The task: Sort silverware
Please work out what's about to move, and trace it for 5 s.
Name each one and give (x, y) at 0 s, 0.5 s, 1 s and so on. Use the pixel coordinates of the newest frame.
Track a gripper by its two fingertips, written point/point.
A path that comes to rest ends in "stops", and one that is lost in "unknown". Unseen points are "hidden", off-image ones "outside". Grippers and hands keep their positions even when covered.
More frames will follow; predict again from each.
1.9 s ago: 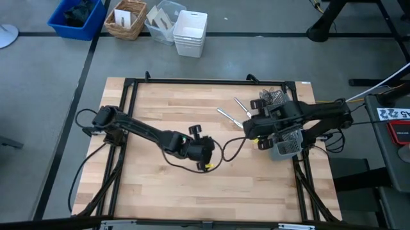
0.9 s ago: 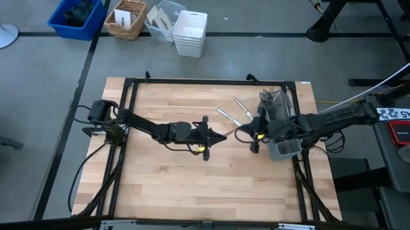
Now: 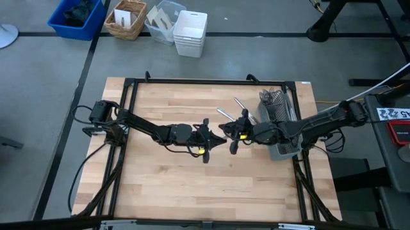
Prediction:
small table knife: (224, 140) (220, 144) (222, 143) (232, 137) (258, 121) hidden hidden hidden hidden hidden hidden
robot's left gripper: (227, 140)/(227, 140) (227, 140)/(227, 140) (227, 141)/(227, 141) (233, 134)/(233, 134) (260, 117)/(260, 117) (269, 108)/(269, 108) (272, 109)/(272, 109) (272, 110)/(272, 110) (271, 107)/(272, 109) (270, 103)/(271, 107) (250, 102)/(250, 105)
robot's right gripper: (219, 127)/(220, 127) (212, 128)/(212, 128) (216, 122)/(216, 122) (230, 119)/(230, 119) (235, 120)/(235, 120) (236, 122)/(236, 121) (236, 122)/(236, 121) (236, 122)/(236, 121) (236, 122)/(236, 121) (236, 123)/(236, 122) (246, 120)/(246, 119)

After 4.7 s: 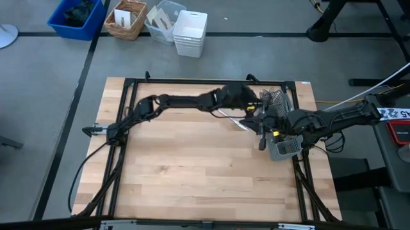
silver table knife: (233, 120) (233, 120) (233, 120) (232, 120) (230, 119) (228, 124) (220, 139) (219, 142) (224, 147) (228, 153) (239, 140)
robot's left gripper: (264, 101)/(265, 104) (235, 106)/(235, 109) (229, 110)/(229, 113) (234, 115)/(233, 120) (226, 117)/(226, 121) (222, 130)/(222, 131) (213, 144)/(213, 146) (211, 147)/(211, 148) (214, 151)/(214, 152) (220, 155)/(221, 156) (240, 151)/(240, 152)
robot's right gripper: (240, 122)/(240, 121) (249, 119)/(249, 118) (248, 120)/(249, 120) (247, 122)/(247, 121) (246, 123)/(246, 122) (246, 126)/(246, 125) (246, 131)/(246, 130) (246, 134)/(246, 133) (247, 137)/(247, 137) (250, 139)/(250, 138) (263, 132)/(262, 132)

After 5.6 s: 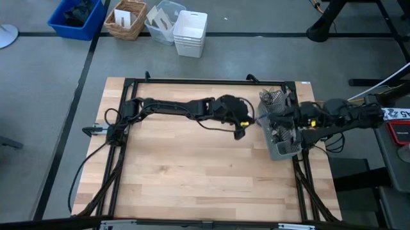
silver table knife: (254, 120) (262, 106) (267, 102) (268, 108) (267, 111) hidden hidden hidden hidden hidden hidden
robot's left gripper: (253, 122)/(253, 124) (260, 105)/(260, 106) (264, 107)/(264, 108) (267, 109)/(267, 111) (267, 109)/(268, 111) (267, 108)/(267, 109) (266, 105)/(266, 106) (268, 106)/(268, 108) stops
robot's right gripper: (267, 119)/(267, 118) (281, 94)/(281, 93) (279, 92)/(279, 91) (267, 96)/(268, 96) (262, 99)/(262, 98) (259, 98)/(260, 98) (261, 97)/(262, 96) (261, 96)/(261, 96) (259, 96)/(259, 96) (253, 97)/(253, 97) (254, 90)/(255, 90)

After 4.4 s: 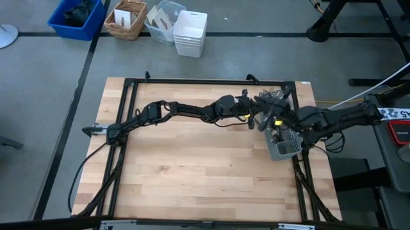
robot's left gripper: (268, 107)/(268, 108) (268, 107)/(268, 109) (267, 107)/(268, 110) (267, 108)/(268, 110) (269, 105)/(270, 111) (266, 99)/(267, 106) (245, 106)/(244, 113) (238, 108)/(238, 114) (234, 112)/(235, 117) (209, 128)/(209, 132) (188, 131)/(189, 135)
robot's right gripper: (255, 97)/(255, 96) (253, 91)/(254, 90) (255, 91)/(255, 90) (255, 91)/(256, 91) (256, 91)/(257, 91) (259, 88)/(260, 88) (251, 108)/(251, 107) (250, 113)/(250, 113) (248, 116)/(248, 116) (240, 107)/(241, 106) (230, 97)/(233, 93)

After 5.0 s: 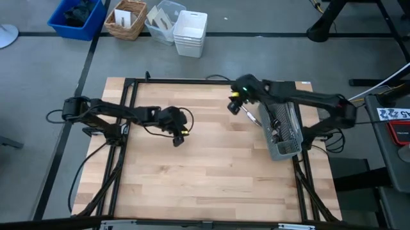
silver table knife: (248, 112) (248, 112) (248, 112) (248, 112) (248, 113) (246, 123) (239, 142) (235, 152) stops
robot's left gripper: (188, 131)/(189, 135) (188, 132)/(189, 136) (189, 132)/(190, 136) (189, 132)/(190, 136) (189, 132)/(190, 136) (189, 132)/(190, 136) (189, 132)/(190, 136) (189, 143)/(189, 147) (194, 158)/(193, 162) (216, 148)/(216, 152) (229, 148)/(229, 152)
robot's right gripper: (230, 97)/(233, 93) (236, 98)/(239, 95) (238, 100)/(241, 96) (242, 99)/(245, 96) (245, 104)/(248, 100) (243, 113)/(245, 109) (233, 139)/(236, 135) (228, 153)/(230, 149) (225, 138)/(227, 133) (236, 151)/(237, 145) (247, 155)/(249, 148)

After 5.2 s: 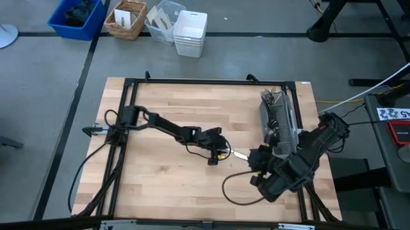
silver table knife: (233, 152) (233, 153) (233, 153) (232, 152) (226, 152) (214, 155) (203, 157) stops
robot's left gripper: (228, 149)/(228, 153) (225, 146)/(225, 150) (228, 150)/(227, 154) (223, 149)/(223, 152) (212, 153)/(212, 155) (190, 156)/(190, 158) (190, 157)/(190, 159) (193, 156)/(193, 160) (194, 156)/(194, 158) stops
robot's right gripper: (248, 157)/(250, 150) (247, 157)/(250, 150) (247, 156)/(250, 150) (248, 156)/(250, 149) (244, 147)/(247, 141) (234, 128)/(236, 122) (229, 130)/(228, 123) (227, 140)/(227, 134) (225, 146)/(225, 141) (226, 152)/(225, 147) (225, 156)/(224, 151)

